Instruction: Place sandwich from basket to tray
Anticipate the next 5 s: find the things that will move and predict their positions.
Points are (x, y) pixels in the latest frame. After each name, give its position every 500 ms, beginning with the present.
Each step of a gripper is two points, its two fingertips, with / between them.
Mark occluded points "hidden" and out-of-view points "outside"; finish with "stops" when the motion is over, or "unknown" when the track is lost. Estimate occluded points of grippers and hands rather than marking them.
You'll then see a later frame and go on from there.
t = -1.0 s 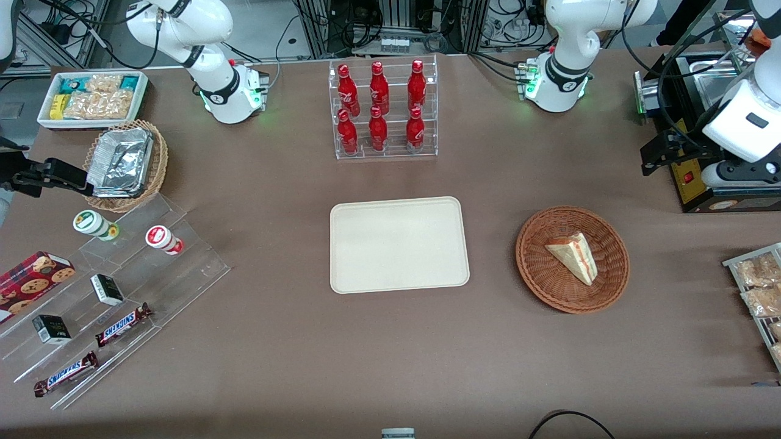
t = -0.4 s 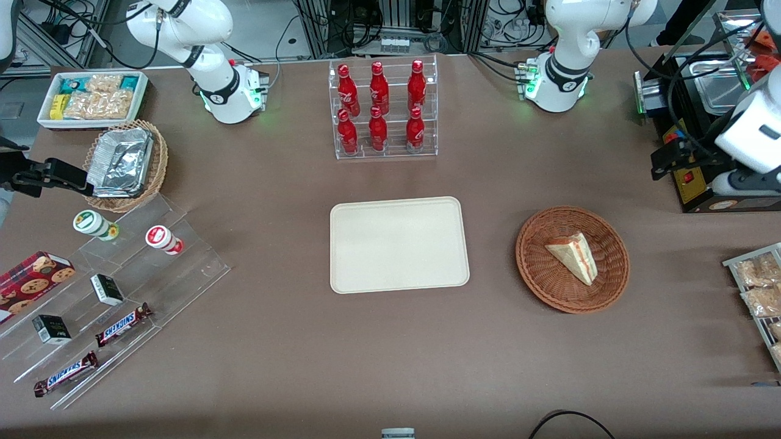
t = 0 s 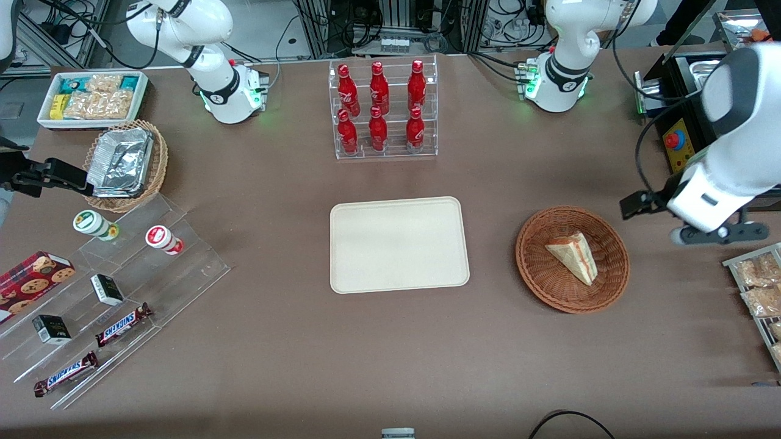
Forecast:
triangular sandwich: (575, 256) (575, 256) (575, 256) (575, 256) (575, 256) (578, 249) (565, 241) (485, 243) (416, 247) (399, 244) (398, 243)
gripper: (625, 217)/(670, 213) (593, 250)/(624, 234) (568, 250)/(595, 231) (563, 259)/(588, 241) (565, 259)/(583, 245) (578, 242)/(587, 235) (563, 230)/(570, 226) (476, 228)/(484, 226) (409, 237)/(416, 237) (397, 234)/(404, 234) (397, 233)/(403, 234)

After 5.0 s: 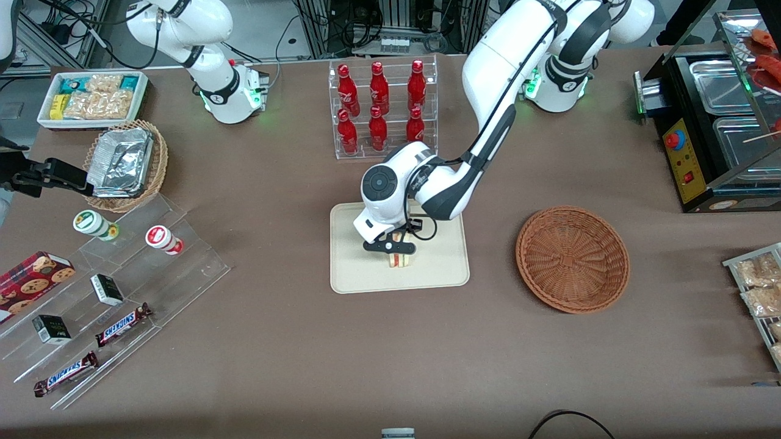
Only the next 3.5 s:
gripper: (397, 233)/(403, 234) (387, 237)/(409, 237) (457, 237)/(499, 227) (534, 238)/(578, 227) (595, 221)/(641, 215) (626, 195)/(676, 193) (630, 188)/(680, 186) (647, 199)/(698, 196)

